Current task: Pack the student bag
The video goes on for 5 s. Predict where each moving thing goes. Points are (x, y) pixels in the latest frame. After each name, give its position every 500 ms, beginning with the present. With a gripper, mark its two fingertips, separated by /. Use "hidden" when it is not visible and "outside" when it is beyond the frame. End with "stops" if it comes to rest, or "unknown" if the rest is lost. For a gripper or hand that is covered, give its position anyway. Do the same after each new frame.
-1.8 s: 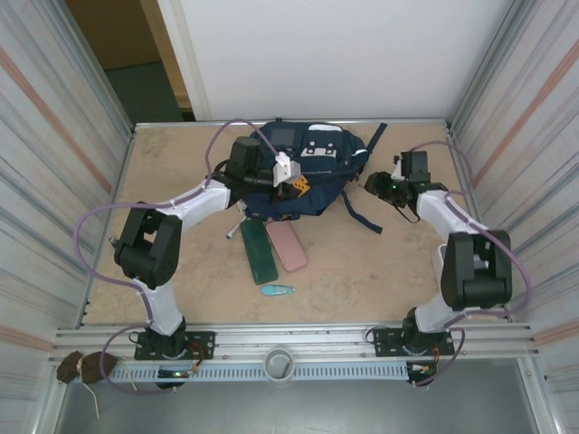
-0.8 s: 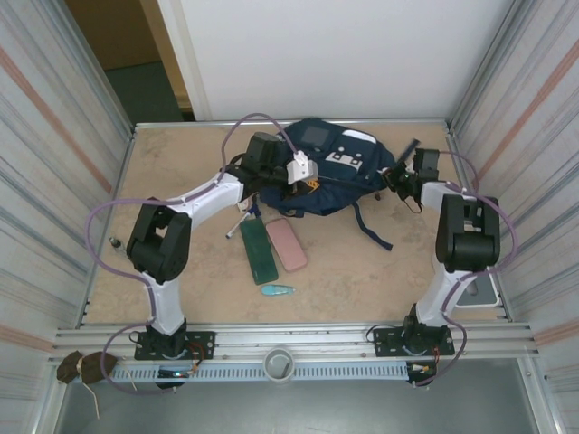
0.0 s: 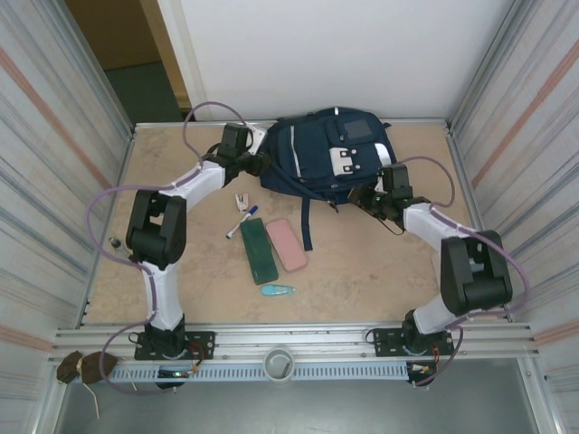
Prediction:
robot's left gripper: (251, 153)/(265, 160) (293, 177)/(309, 183) (321, 184)/(334, 190) (328, 178)/(342, 185) (334, 176)/(346, 182) (334, 177)/(347, 184) (336, 181)/(345, 186) (335, 184)/(345, 189) (334, 187)/(346, 194) (336, 186)/(340, 189) (334, 185)/(335, 186)
robot's right gripper: (352, 196)/(361, 201) (350, 192)/(354, 194) (349, 218)/(350, 219) (358, 207)/(361, 210) (364, 196)/(366, 198) stops

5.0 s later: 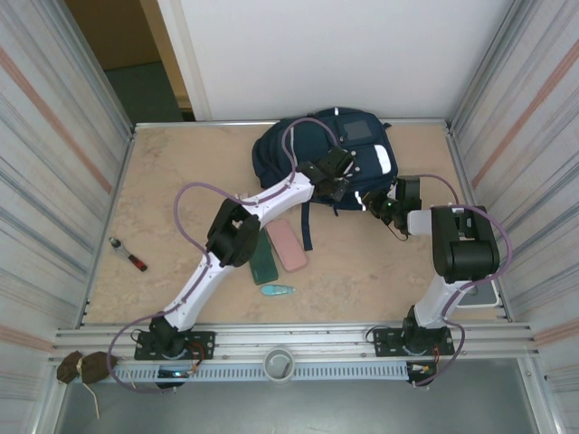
navy blue backpack: (326, 157) (326, 158) (326, 160) (328, 162) (333, 162) (340, 160) (341, 163) (340, 166) (337, 167) (339, 172) (342, 175)
robot's left gripper: (334, 185)/(335, 186) (318, 185)/(319, 185) (314, 180)/(315, 181) (326, 185)/(327, 185) (323, 188)/(325, 188) (309, 176)/(310, 176) (331, 177)/(332, 178) (331, 187)/(332, 187) (296, 172)/(297, 173) (319, 181)/(320, 182) (323, 185)/(324, 185)
robot's right gripper: (365, 200)/(366, 201) (367, 200)/(368, 201) (365, 194)/(371, 200) (346, 189)/(356, 199) (358, 189)/(358, 189) (360, 178)/(360, 178) (362, 175)/(372, 184) (360, 184)/(360, 184) (368, 179)/(368, 180) (366, 171)/(382, 183) (336, 195)/(358, 198)

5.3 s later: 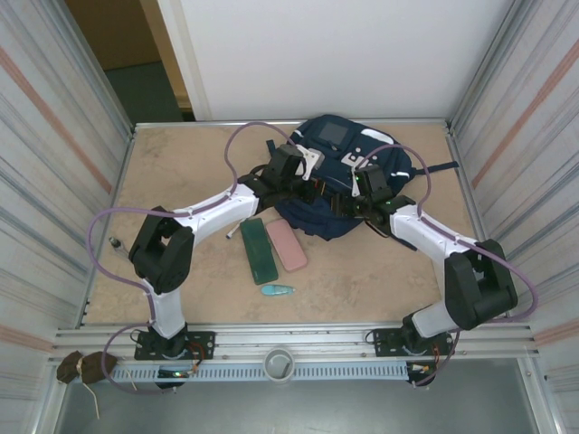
robot's left gripper: (322, 187)/(323, 187) (315, 181)/(316, 181) (303, 172)/(304, 173) (317, 182)/(318, 182) (314, 179)/(315, 179) (294, 162)/(295, 162) (286, 156)/(292, 156) (261, 171)/(273, 170) (249, 198)/(264, 198) (225, 206)/(247, 206) (223, 221)/(246, 221)
robot's right gripper: (337, 203)/(352, 202) (356, 197)/(356, 197) (371, 180)/(376, 180) (332, 192)/(353, 183) (335, 192)/(336, 192) (343, 193)/(344, 192) (343, 189)/(344, 189) (327, 184)/(336, 181) (333, 178)/(333, 177) (333, 167)/(334, 167) (332, 168)/(332, 168)

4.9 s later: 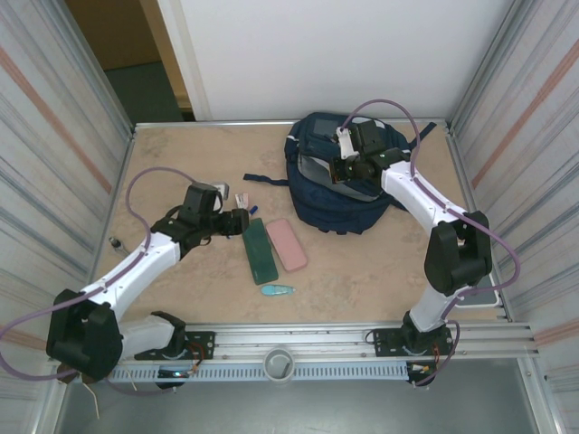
dark green flat case: (259, 251) (259, 251) (259, 251) (258, 251) (253, 253) (250, 254) (261, 239) (281, 214) (303, 188) (317, 179) (319, 180)
robot's left gripper: (222, 218)/(245, 218) (233, 238)/(256, 240) (247, 253)/(275, 257) (246, 254)/(274, 258) (239, 258)/(266, 261) (240, 258)/(260, 261) (239, 250)/(259, 255) (260, 222)/(279, 231) (297, 187)/(315, 195) (309, 188)/(326, 192) (310, 189)/(331, 191)
robot's right gripper: (333, 169)/(333, 169) (328, 171)/(328, 170) (328, 173)/(328, 172) (328, 174)/(328, 174) (328, 174)/(328, 174) (328, 174)/(328, 173) (328, 174)/(328, 174) (324, 160)/(325, 160) (325, 137)/(326, 137) (321, 136)/(321, 136) (319, 137)/(319, 137)

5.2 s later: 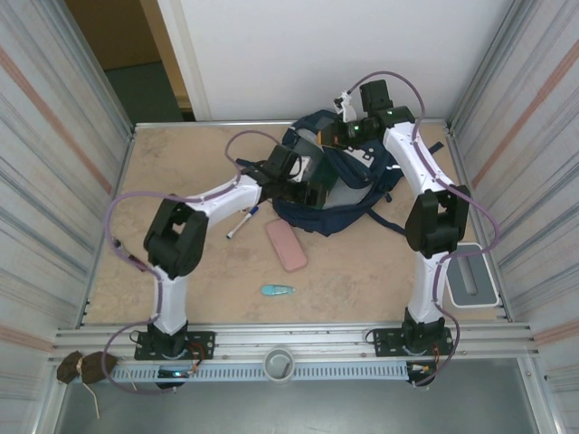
dark green flat case: (320, 181) (323, 181) (330, 175) (336, 169) (339, 165) (340, 164) (340, 164) (340, 164) (343, 166) stops
pink pencil case: (287, 245) (287, 245) (287, 245) (287, 245) (287, 245) (287, 245) (281, 244) (275, 243) (285, 216) (304, 183) (315, 170)
robot's left gripper: (302, 195)/(324, 198) (304, 205)/(317, 208) (322, 190)/(336, 191) (302, 199)/(321, 201) (268, 241)/(296, 245) (272, 241)/(302, 247) (267, 244)/(296, 247) (262, 248)/(284, 251) (260, 230)/(280, 237) (291, 181)/(309, 192) (301, 171)/(322, 181)
robot's right gripper: (319, 141)/(319, 141) (319, 146)/(319, 146) (320, 150)/(320, 150) (325, 151)/(326, 151) (326, 150)/(326, 150) (325, 152)/(325, 152) (325, 153)/(325, 153) (325, 154)/(325, 155) (332, 149)/(333, 149) stops

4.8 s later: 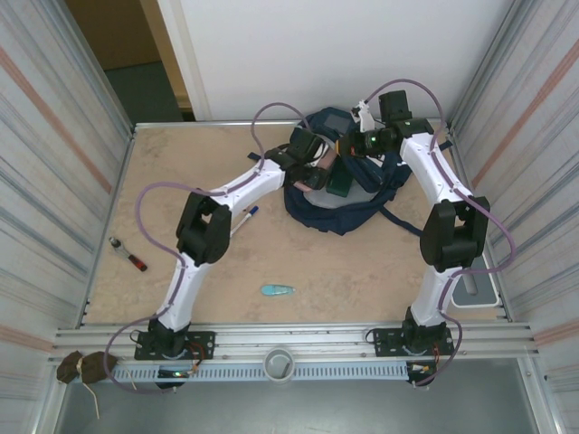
navy blue backpack: (345, 171) (345, 171) (345, 171) (345, 171) (345, 173) (345, 174) (348, 177) (351, 181) stops
pink pencil case: (316, 168) (315, 172) (317, 174) (327, 160) (329, 158) hidden hidden hidden hidden hidden hidden
robot's left gripper: (302, 168)/(320, 178) (290, 186)/(312, 196) (302, 194)/(307, 196) (314, 174)/(320, 175) (289, 186)/(307, 191) (274, 171)/(295, 172) (301, 179)/(316, 179) (349, 208)/(362, 212) (311, 193)/(328, 207) (294, 181)/(298, 205) (307, 186)/(306, 198)
robot's right gripper: (337, 149)/(337, 149) (335, 153)/(336, 153) (336, 155)/(336, 155) (336, 156)/(336, 156) (335, 173)/(338, 174) (365, 170)/(379, 177) (376, 172)/(390, 183) (387, 158)/(399, 167) (356, 139)/(373, 144) (371, 195)/(391, 200) (367, 179)/(384, 185)

